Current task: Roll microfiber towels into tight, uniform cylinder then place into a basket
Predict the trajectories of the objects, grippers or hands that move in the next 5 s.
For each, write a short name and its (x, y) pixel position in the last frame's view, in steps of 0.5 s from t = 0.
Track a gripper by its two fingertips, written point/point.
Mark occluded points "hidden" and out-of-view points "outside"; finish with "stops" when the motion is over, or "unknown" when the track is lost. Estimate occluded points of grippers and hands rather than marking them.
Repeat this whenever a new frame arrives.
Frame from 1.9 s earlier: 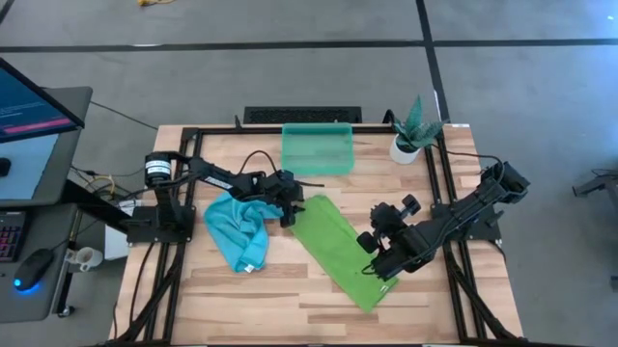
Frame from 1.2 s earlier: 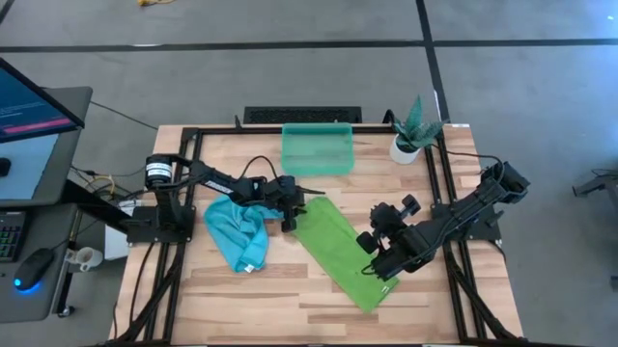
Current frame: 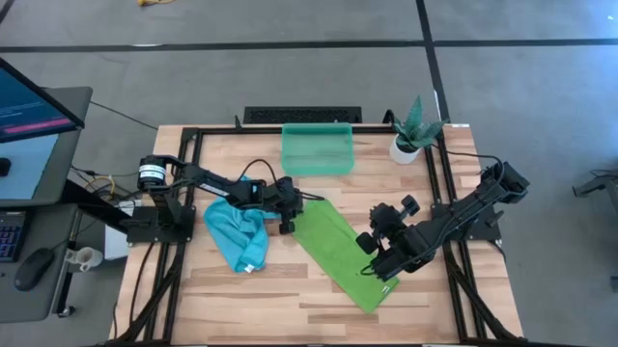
robot's left gripper: (303, 208)/(303, 212) (304, 211)/(304, 215) (304, 213)/(304, 218) (304, 213)/(304, 217) (304, 215)/(304, 219) (304, 210)/(304, 214) (306, 210)/(306, 210) (311, 207)/(311, 207) (308, 199)/(308, 199) (308, 200)/(309, 203) (309, 194)/(310, 202)

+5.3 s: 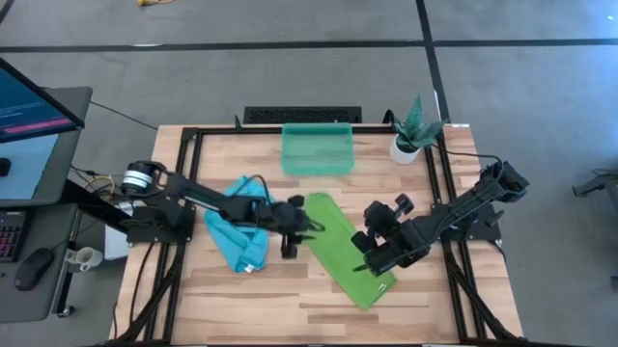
green microfiber towel: (343, 250) (342, 250) (339, 248) (336, 246) (335, 243) (334, 241) (334, 241) (331, 239) (312, 240) stops
robot's left gripper: (316, 229)/(315, 237) (310, 234)/(309, 241) (308, 218)/(307, 226) (311, 218)/(312, 225) (311, 228)/(310, 233) (319, 223)/(318, 228) (335, 266)/(334, 271) (320, 265)/(318, 270) (294, 264)/(291, 269) (272, 268)/(270, 273) (267, 274)/(266, 279)
robot's right gripper: (366, 212)/(369, 209) (359, 215)/(362, 211) (361, 220)/(364, 216) (362, 230)/(364, 226) (360, 225)/(362, 222) (360, 226)/(363, 222) (358, 227)/(361, 224) (358, 228)/(361, 224) (357, 223)/(360, 219) (338, 250)/(340, 246) (319, 288)/(319, 283)

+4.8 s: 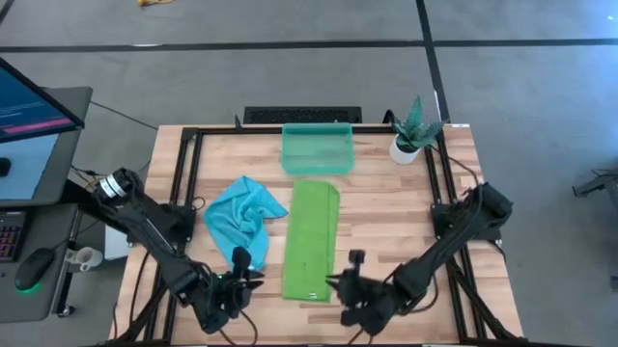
green microfiber towel: (312, 240) (312, 240) (312, 240) (312, 240) (312, 240) (312, 241) (311, 241) (311, 244) (312, 253) (311, 259) (313, 251)
robot's left gripper: (265, 275)/(263, 280) (272, 269)/(271, 275) (280, 276)/(275, 290) (287, 284)/(281, 296) (289, 281)/(282, 293) (292, 282)/(285, 293) (290, 284)/(290, 285) (289, 287)/(289, 287) (285, 294)/(285, 294) (282, 280)/(282, 280) (291, 245)/(291, 245)
robot's right gripper: (325, 282)/(326, 277) (314, 294)/(314, 289) (317, 305)/(315, 293) (324, 305)/(322, 290) (321, 305)/(319, 291) (324, 301)/(322, 291) (324, 294)/(324, 293) (327, 297)/(327, 296) (327, 310)/(327, 310) (328, 294)/(328, 293) (333, 259)/(333, 259)

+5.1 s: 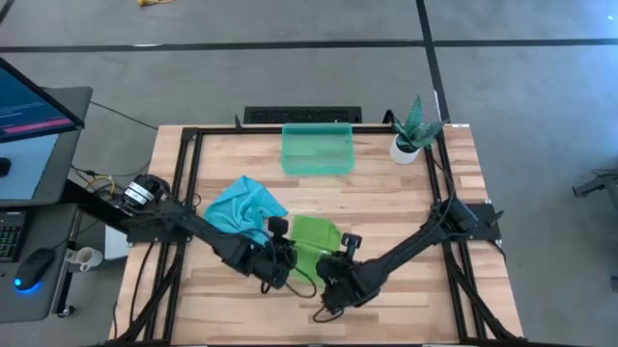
robot's left gripper: (293, 242)/(293, 242) (294, 236)/(294, 236) (290, 234)/(289, 240) (279, 249)/(278, 254) (277, 254)/(277, 259) (275, 248)/(275, 254) (275, 249)/(275, 255) (274, 252)/(274, 257) (276, 250)/(276, 256) (277, 249)/(277, 258) (294, 252)/(294, 262)
robot's right gripper: (334, 256)/(334, 256) (334, 249)/(334, 249) (333, 245)/(333, 244) (327, 242)/(327, 242) (326, 235)/(326, 235) (321, 241)/(321, 241) (325, 227)/(325, 227) (329, 227)/(330, 226) (329, 222)/(335, 214) (352, 219)/(357, 210) (324, 265)/(326, 257)

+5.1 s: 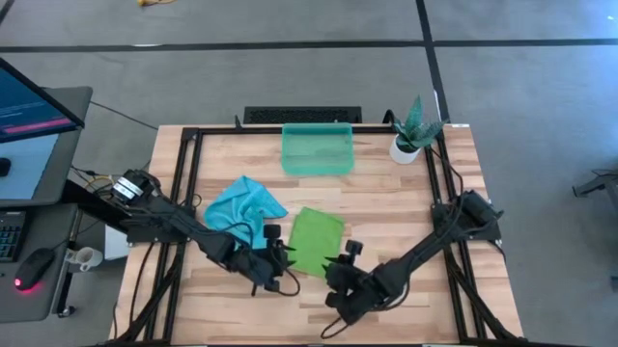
robot's left gripper: (296, 250)/(296, 261) (296, 250)/(296, 260) (295, 260)/(295, 269) (300, 271)/(299, 281) (295, 261)/(295, 271) (293, 250)/(293, 258) (294, 265)/(292, 275) (294, 281)/(292, 292) (286, 273)/(285, 283) (289, 266)/(288, 278) (294, 270)/(292, 284)
robot's right gripper: (322, 264)/(325, 256) (317, 265)/(320, 258) (324, 267)/(326, 260) (327, 265)/(330, 258) (329, 274)/(328, 265) (321, 267)/(320, 258) (318, 268)/(318, 259) (323, 290)/(321, 280) (328, 300)/(325, 291) (332, 290)/(329, 277) (332, 288)/(330, 273)

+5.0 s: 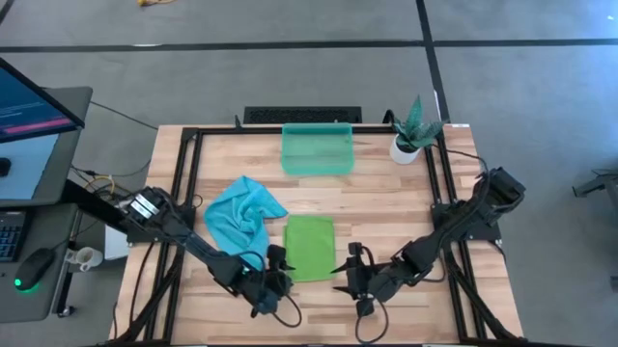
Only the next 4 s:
green microfiber towel: (310, 249) (310, 249) (309, 249) (309, 251) (309, 265) (306, 275) (302, 272) stops
robot's left gripper: (294, 270)/(292, 284) (294, 268)/(292, 282) (290, 267)/(291, 280) (289, 269)/(291, 279) (287, 288)/(287, 289) (285, 305)/(285, 306) (288, 302)/(288, 303) (287, 297)/(288, 298) (282, 295)/(282, 297)
robot's right gripper: (332, 288)/(330, 273) (327, 290)/(324, 276) (328, 279)/(327, 266) (329, 278)/(329, 272) (331, 292)/(331, 290) (330, 306)/(330, 306) (326, 289)/(326, 289) stops

